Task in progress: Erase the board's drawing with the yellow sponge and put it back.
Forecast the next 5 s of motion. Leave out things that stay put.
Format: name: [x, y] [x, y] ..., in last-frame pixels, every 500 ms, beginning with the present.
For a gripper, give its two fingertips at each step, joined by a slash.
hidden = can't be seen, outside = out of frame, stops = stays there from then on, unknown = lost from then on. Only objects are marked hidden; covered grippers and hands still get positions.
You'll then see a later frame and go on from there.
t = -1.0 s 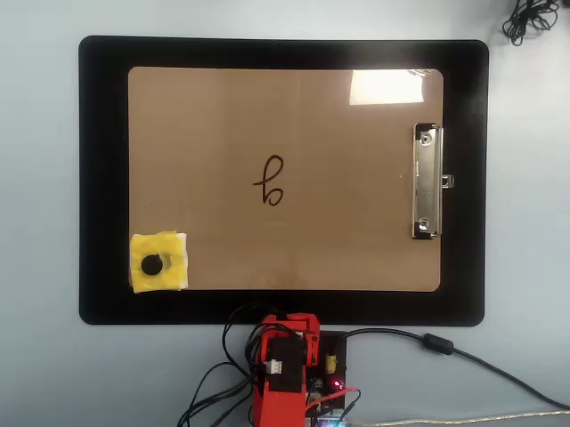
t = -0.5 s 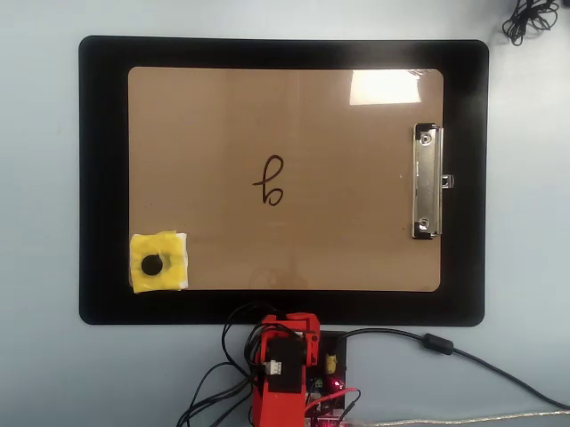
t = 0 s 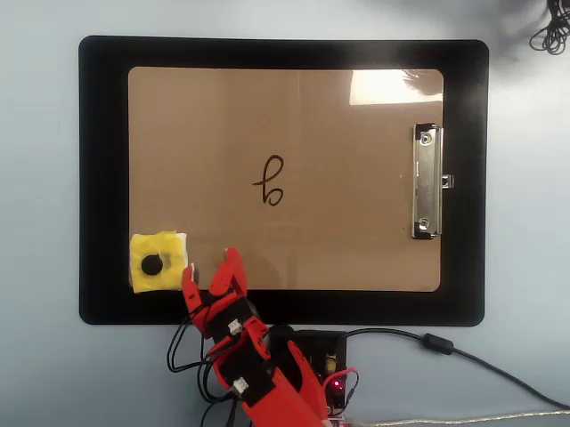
yellow sponge: [159, 262] [159, 262] [158, 260] [167, 257] [192, 252] [273, 223] [276, 181] [279, 222] [278, 175] [281, 215] [277, 221]
red robot gripper: [191, 264]/[228, 249] [143, 276]/[175, 250] [134, 268]/[162, 243] [141, 253]/[161, 234] [168, 236]/[184, 226] [266, 198]/[281, 198] [269, 156]/[282, 156] [273, 199]/[286, 200] [272, 150]/[286, 150] [276, 191]/[289, 192] [271, 199]/[284, 199]

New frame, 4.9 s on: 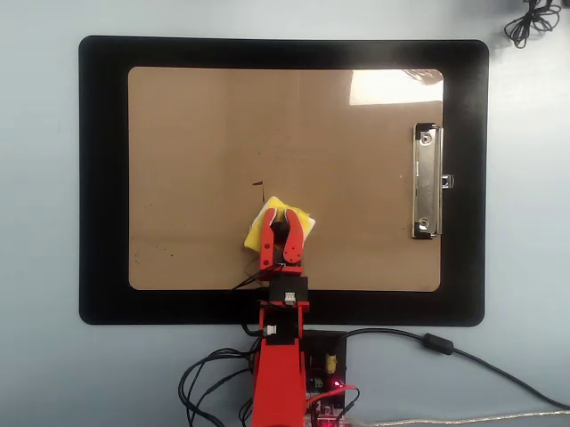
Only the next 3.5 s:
yellow sponge: [280, 231] [267, 179] [249, 173] [256, 223] [197, 221] [146, 251] [150, 255] [150, 255]
red robot gripper: [274, 209]/[288, 210] [259, 157]/[272, 157] [239, 149]/[253, 148] [247, 201]/[261, 199] [182, 198]/[197, 193] [126, 230]/[141, 223] [140, 240]/[167, 229] [233, 266]/[246, 268]

